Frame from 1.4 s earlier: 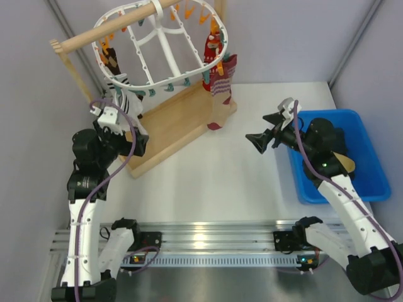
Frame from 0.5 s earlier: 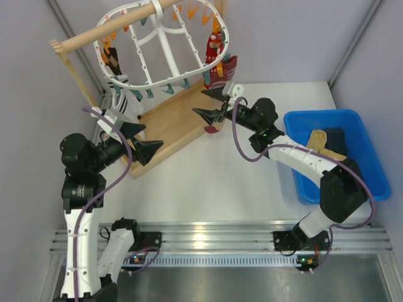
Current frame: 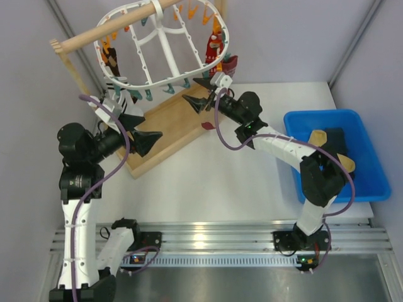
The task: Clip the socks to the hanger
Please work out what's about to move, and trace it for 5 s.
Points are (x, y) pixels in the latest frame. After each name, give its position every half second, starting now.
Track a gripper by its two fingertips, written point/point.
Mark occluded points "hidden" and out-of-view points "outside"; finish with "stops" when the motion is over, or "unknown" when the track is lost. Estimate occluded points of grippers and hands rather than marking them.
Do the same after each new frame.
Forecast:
teal clip: (169, 89) (175, 87) (180, 85) (184, 85) (183, 87) (182, 86) (182, 87) (183, 88) (181, 87) stops
teal clip: (149, 95) (155, 92) (162, 89) (166, 87) (165, 86) (165, 86) (165, 86) (164, 86) hidden hidden hidden
robot's left gripper: (145, 118)/(161, 131) (150, 103)/(164, 111) (165, 89)/(179, 97) (171, 85)/(184, 88) (172, 85)/(176, 85) (173, 84)/(175, 85) (174, 85)/(176, 85) (175, 85)/(178, 86) (171, 86)/(183, 87) (171, 88)/(183, 87) (167, 86)/(180, 83)
robot's right gripper: (182, 94)/(192, 79) (176, 91)/(183, 81) (178, 87)/(180, 84) (179, 90)/(182, 86) (180, 93)/(183, 90) (180, 98)/(186, 87) (177, 98)/(181, 88) (178, 97)/(180, 93) (177, 94)/(179, 92) stops

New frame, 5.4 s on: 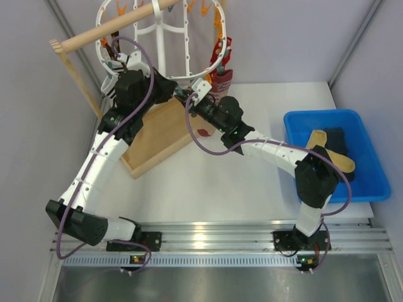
yellow sock: (316, 142) (316, 142) (316, 142) (316, 142) (316, 142) (315, 143) (313, 138) (322, 140) (319, 145) (305, 145) (305, 145)
robot's right gripper: (176, 94)/(178, 91) (188, 116)/(201, 94) (284, 119)/(298, 108) (317, 139)/(324, 138) (309, 142)/(315, 142) (305, 157)/(316, 151) (311, 146)/(311, 146) (321, 136)/(322, 136) (313, 148)/(314, 149) (314, 121)/(323, 126) (303, 145)/(310, 135)

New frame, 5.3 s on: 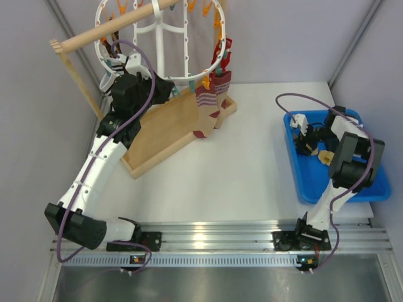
yellow sock: (305, 145) (308, 141) (305, 123) (246, 115) (211, 115) (198, 110) (195, 104) (193, 102) (192, 99) stops
robot's left gripper: (171, 84)/(171, 84) (171, 84)/(171, 84) (171, 84)/(172, 84) (173, 84)/(173, 83) (174, 84)/(174, 83) (175, 83)/(175, 83) (176, 83)/(176, 83) (176, 83)/(177, 83) (177, 83)/(177, 83) stops
robot's right gripper: (294, 153)/(297, 140) (298, 149)/(298, 149) (306, 121)/(306, 120) (250, 107)/(250, 107) (203, 112)/(203, 111) (195, 103)/(196, 103) (188, 104)/(188, 104) (186, 101)/(186, 101) (185, 100)/(185, 100) stops

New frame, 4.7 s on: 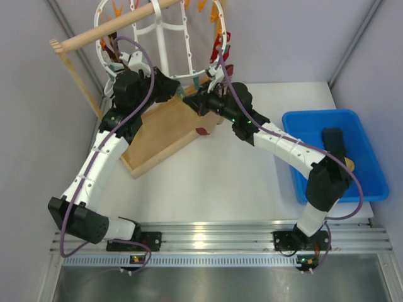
white round clip hanger: (160, 33) (161, 34) (161, 37) (162, 39) (165, 38) (166, 40) (167, 40) (168, 40) (167, 40) (165, 38) (164, 37)
teal clip: (181, 91) (182, 90) (183, 87) (184, 87) (183, 87) (188, 86) (188, 84) (189, 83) (190, 82) (186, 83) (184, 85)
teal clip: hidden hidden (165, 88) (167, 90) (166, 91) (173, 92) (177, 92) (178, 91) (177, 90) stops
yellow sock: (191, 98) (191, 98) (190, 98) (190, 99) (188, 97) (185, 93) (183, 91) (183, 89) (184, 89) (182, 90) (180, 92)
robot's left gripper: (175, 83)/(179, 83) (175, 86)/(181, 84) (164, 90)/(169, 90) (158, 90)/(164, 89) (159, 89)/(163, 89) (170, 91)/(172, 91) (174, 91)/(176, 92) (175, 91)/(178, 92) (174, 90)/(177, 91) (167, 92)/(178, 91) (161, 92)/(172, 88)
robot's right gripper: (183, 99)/(184, 99) (184, 98)/(184, 98) (188, 94)/(189, 94) (190, 94)/(190, 94) (192, 97)/(196, 94) (194, 110)/(198, 100) (181, 107)/(184, 95) (175, 107)/(178, 97) (173, 97)/(174, 96) stops

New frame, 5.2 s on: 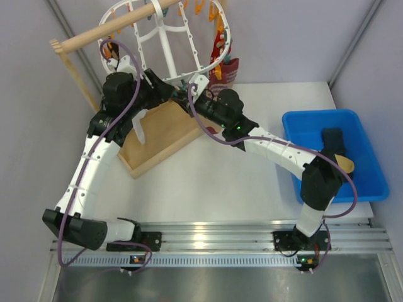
robot's left gripper: (161, 92)/(173, 87) (164, 91)/(172, 86) (166, 89)/(171, 86) (166, 87)/(170, 86) (165, 87)/(170, 85) (166, 87)/(170, 86) (166, 87)/(170, 86) (165, 87)/(170, 85) (164, 87)/(170, 83) (167, 84)/(167, 84) (168, 84)/(168, 84)
robot's right gripper: (172, 96)/(173, 94) (172, 96)/(174, 94) (171, 104)/(175, 97) (171, 111)/(176, 102) (169, 104)/(172, 98) (171, 104)/(174, 98) (170, 98)/(172, 94) (171, 95)/(172, 94) (171, 95)/(172, 93) (170, 104)/(177, 93) (225, 113)/(237, 95)

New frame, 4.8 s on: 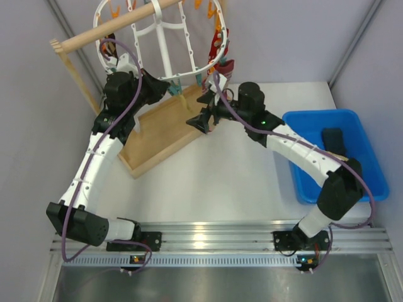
yellow sock: (335, 161) (335, 161) (335, 161) (333, 163) (334, 156) (331, 138) (259, 136) (206, 129) (191, 111) (186, 105) (183, 105)
robot's right gripper: (187, 120)/(197, 100) (293, 127)/(306, 112) (332, 171)/(339, 159) (334, 169)/(339, 159) (334, 167)/(334, 166) (338, 139)/(338, 138) (249, 142)/(249, 142) (202, 130)/(202, 130) (191, 112)/(191, 112) (186, 104)/(186, 104) (181, 106)/(182, 106)

